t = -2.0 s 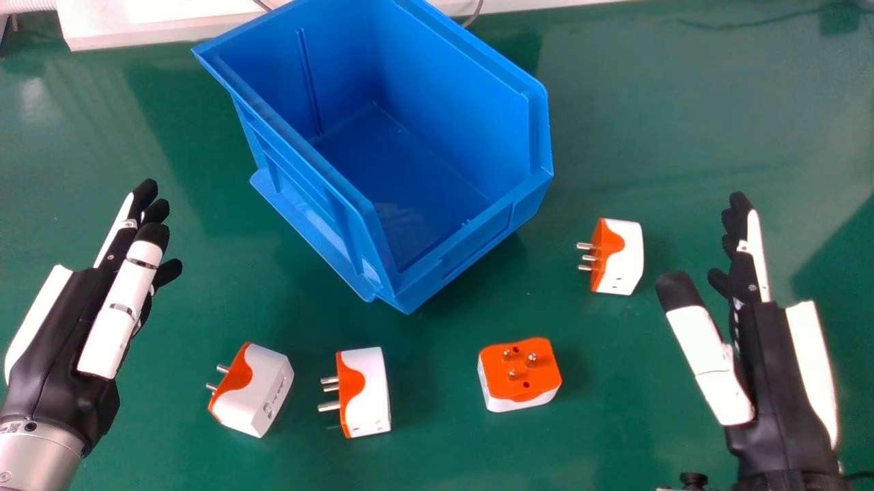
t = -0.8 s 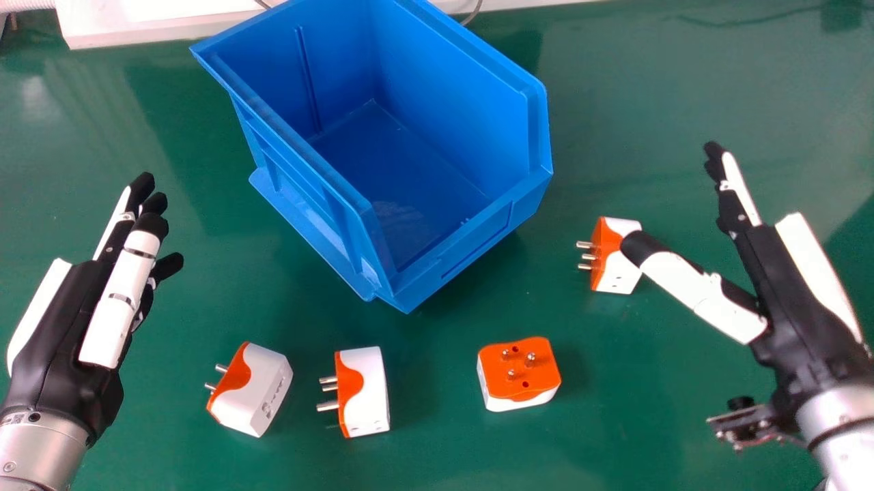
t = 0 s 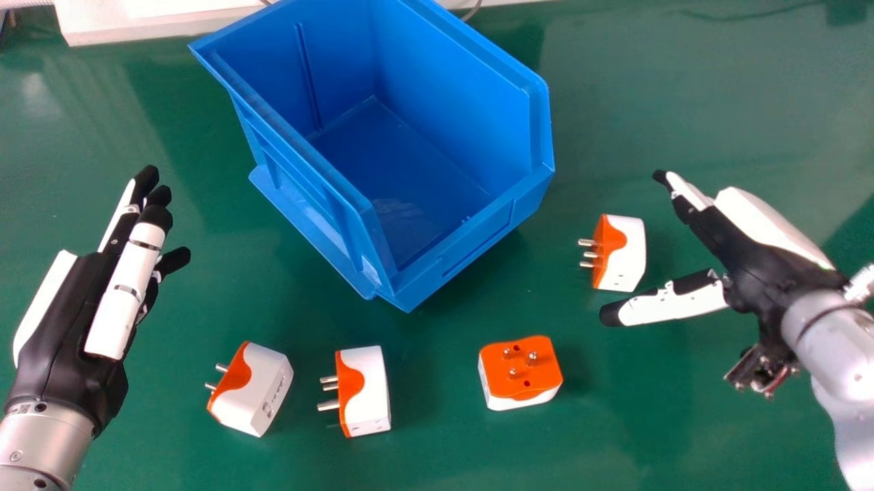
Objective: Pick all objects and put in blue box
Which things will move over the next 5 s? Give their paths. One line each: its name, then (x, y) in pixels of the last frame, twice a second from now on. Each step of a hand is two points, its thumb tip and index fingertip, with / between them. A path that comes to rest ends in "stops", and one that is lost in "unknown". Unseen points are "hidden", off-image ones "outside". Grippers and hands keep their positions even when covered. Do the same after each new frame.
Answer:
left robot hand: (160, 211)/(150, 170) (161, 210)/(153, 169) (161, 215)/(153, 176) (158, 214)/(150, 175) (157, 214)/(149, 174) (156, 214)/(148, 175) (156, 219)/(147, 180) (156, 226)/(146, 185) (156, 234)/(145, 191) stops
right robot hand: (606, 315)/(658, 176) (602, 304)/(625, 175) (598, 306)/(604, 179) (617, 319)/(605, 195) (620, 324)/(600, 205) (627, 323)/(601, 208) (632, 318)/(600, 210) (631, 314)/(600, 209) (630, 311)/(599, 209) (628, 289)/(597, 200) (630, 278)/(603, 197)

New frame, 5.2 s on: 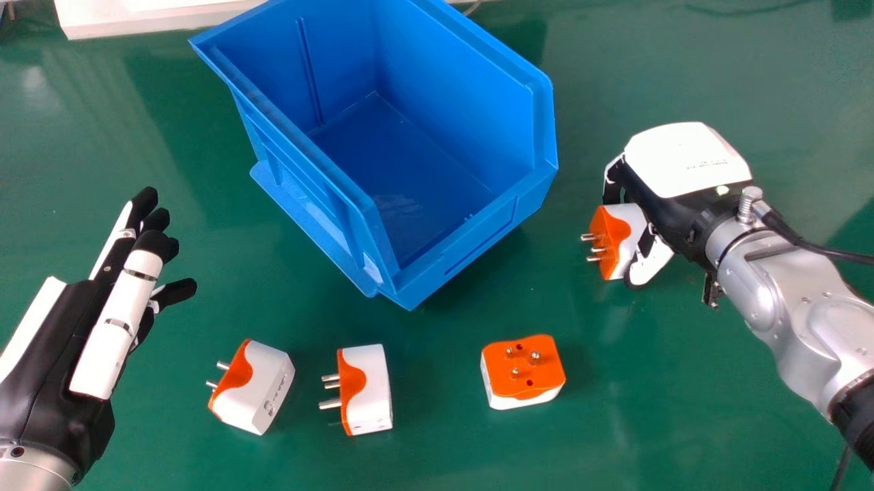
white and orange plug adapter: (619, 241) (613, 242) (609, 237) (593, 211) (541, 168) (451, 160) (417, 120) (405, 133) (394, 146) (387, 158) (398, 160)
left robot hand: (161, 237)/(149, 192) (162, 233)/(150, 190) (166, 222)/(155, 181) (174, 212)/(164, 174) (182, 211)/(171, 175) (186, 213)/(173, 176) (187, 218)/(176, 183) (197, 217)/(187, 182) (208, 216)/(198, 181) (217, 215)/(207, 180) (220, 214)/(212, 178)
right robot hand: (632, 280)/(608, 199) (627, 282)/(605, 199) (619, 280)/(602, 192) (599, 262)/(587, 162) (546, 226)/(534, 112) (468, 211)/(434, 106) (437, 169)/(402, 71) (428, 178)/(390, 87) (418, 188)/(378, 103) (413, 196)/(371, 117) (422, 199)/(384, 119)

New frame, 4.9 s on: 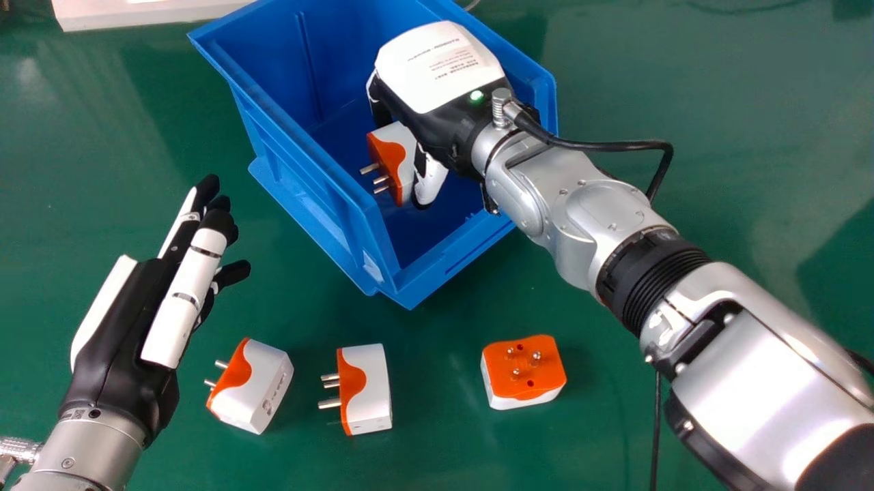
left robot hand: (220, 214)/(212, 179) (221, 213)/(213, 176) (220, 209)/(212, 173) (212, 211)/(204, 178) (201, 210)/(191, 176) (192, 208)/(181, 174) (191, 207)/(180, 174) stops
right robot hand: (419, 202)/(381, 121) (429, 188)/(385, 97) (426, 175)/(364, 27) (426, 165)/(411, 14) (490, 266)/(520, 86) (540, 356)/(603, 158) (535, 402)/(577, 234) (530, 449)/(552, 310) (526, 451)/(524, 315) (531, 441)/(513, 314) (534, 436)/(507, 317)

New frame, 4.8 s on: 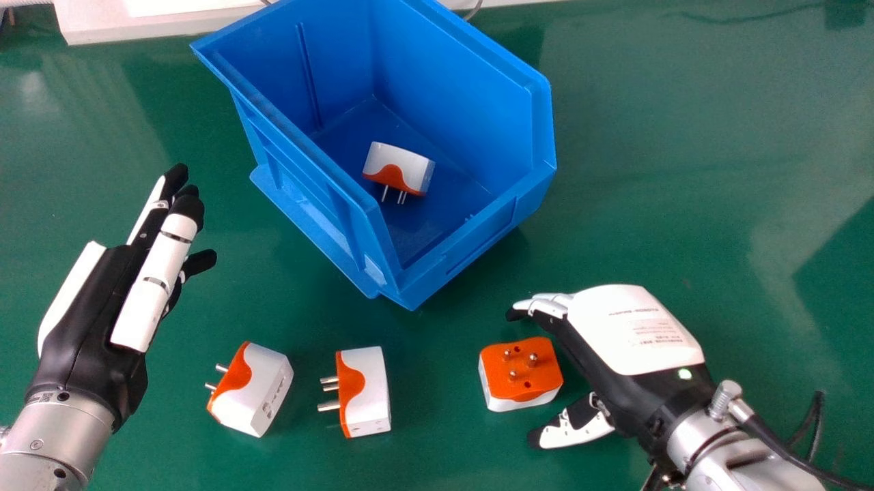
white and orange plug adapter: (520, 372) (520, 372) (516, 370) (515, 369) (514, 369) (513, 368) (512, 368) (529, 378) (555, 378) (556, 344) (547, 311)
left robot hand: (190, 202)/(180, 169) (193, 198)/(183, 166) (194, 194)/(183, 164) (194, 188)/(183, 160) (194, 183)/(184, 156) stops
right robot hand: (534, 438)/(511, 315) (535, 432)/(503, 319) (531, 430)/(497, 321) (533, 422)/(501, 324) (535, 414)/(506, 328) (536, 408)/(508, 331) (535, 406)/(503, 330) (554, 416)/(523, 339) (577, 416)/(552, 336) (574, 385)/(555, 301) (563, 343)/(546, 256)

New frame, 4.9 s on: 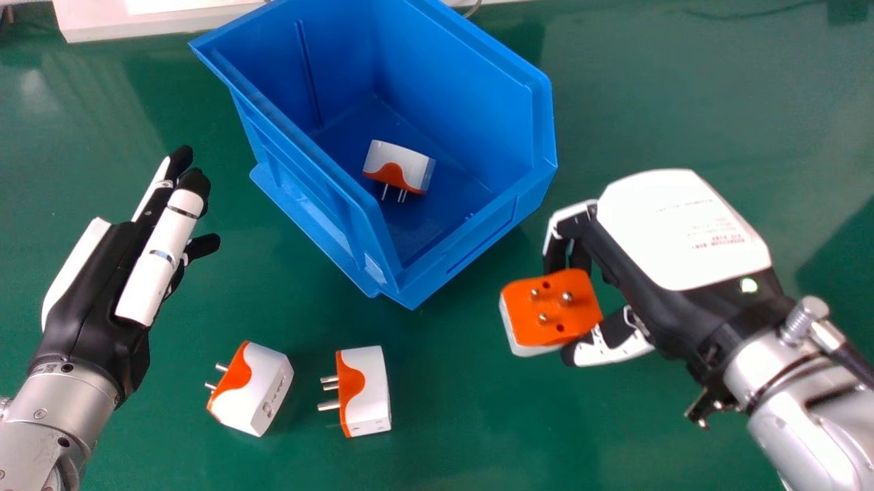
white and orange plug adapter: (550, 312) (534, 304) (518, 296) (501, 288) stops
right robot hand: (568, 356)/(552, 269) (540, 292)/(525, 206) (513, 229)/(498, 143) (485, 165)/(471, 80) (493, 185)/(482, 101) (505, 207)/(505, 121) (520, 253)/(541, 168) (505, 313)/(567, 196) (507, 331)/(632, 179) (503, 366)/(630, 232) (474, 365)/(584, 244)

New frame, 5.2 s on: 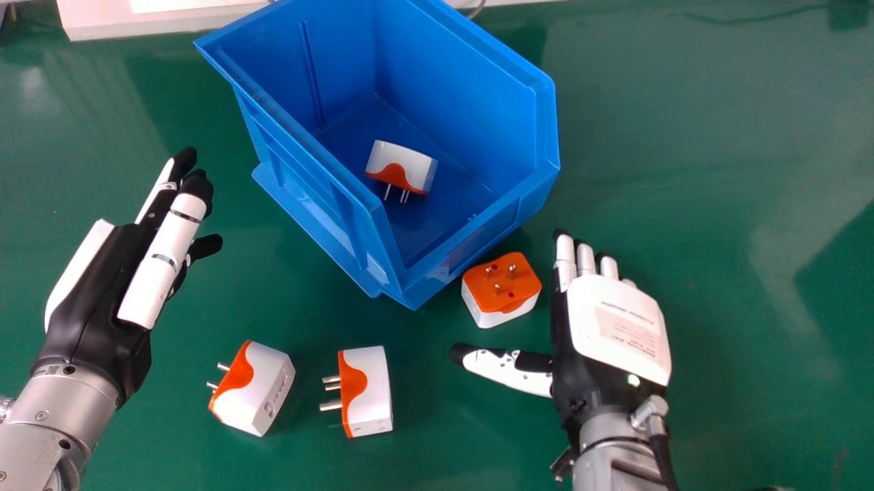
white and orange plug adapter: (399, 168) (399, 168) (399, 168) (399, 168) (399, 168) (399, 168) (396, 168) (390, 168) (388, 168) (383, 169) (371, 170)
white and orange plug adapter: (501, 288) (501, 288) (502, 285) (502, 283) (501, 281) (500, 281) (498, 281) (495, 281) (492, 281) (489, 280) (481, 278)
left robot hand: (199, 180)/(188, 153) (201, 179)/(191, 151) (201, 178)/(192, 151) (201, 178)/(192, 150) (201, 177)/(193, 150) (202, 175)/(194, 148) (204, 170)/(196, 143) (206, 167)/(197, 140) (208, 166)/(199, 138) stops
right robot hand: (456, 353)/(560, 235) (457, 360)/(538, 255) (461, 341)/(540, 246) (465, 321)/(542, 236) (466, 311)/(541, 231) (465, 314)/(538, 232) (466, 316)/(535, 233) (467, 320)/(529, 233) (468, 322)/(526, 233) (464, 322)/(516, 231) (455, 323)/(494, 229)

